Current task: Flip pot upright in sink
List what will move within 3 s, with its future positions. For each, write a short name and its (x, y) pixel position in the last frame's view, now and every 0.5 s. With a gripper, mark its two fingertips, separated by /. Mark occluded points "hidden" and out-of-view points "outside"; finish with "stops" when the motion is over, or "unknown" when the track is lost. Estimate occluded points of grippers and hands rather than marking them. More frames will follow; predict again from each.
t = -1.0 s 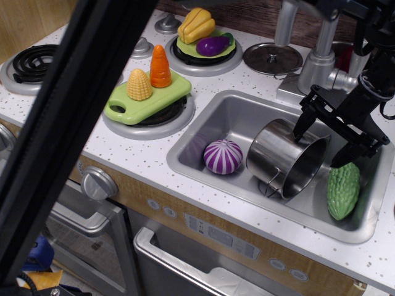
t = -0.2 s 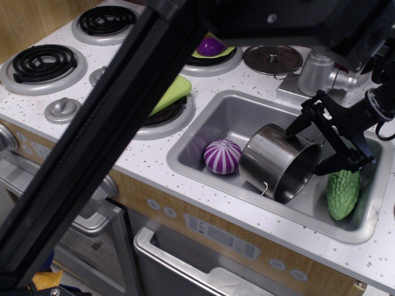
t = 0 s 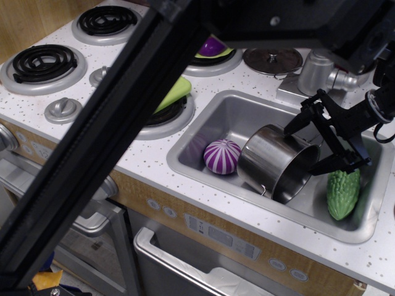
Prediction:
steel pot: (278, 163) (269, 166) (265, 165) (260, 161) (255, 157) (260, 160) (272, 173)
black robot gripper: (285, 133)/(311, 173) (278, 138)/(295, 165) (280, 142)/(288, 152) (266, 133)/(273, 141) (249, 123)/(256, 127) (245, 129)/(251, 133) (239, 146)/(245, 149)

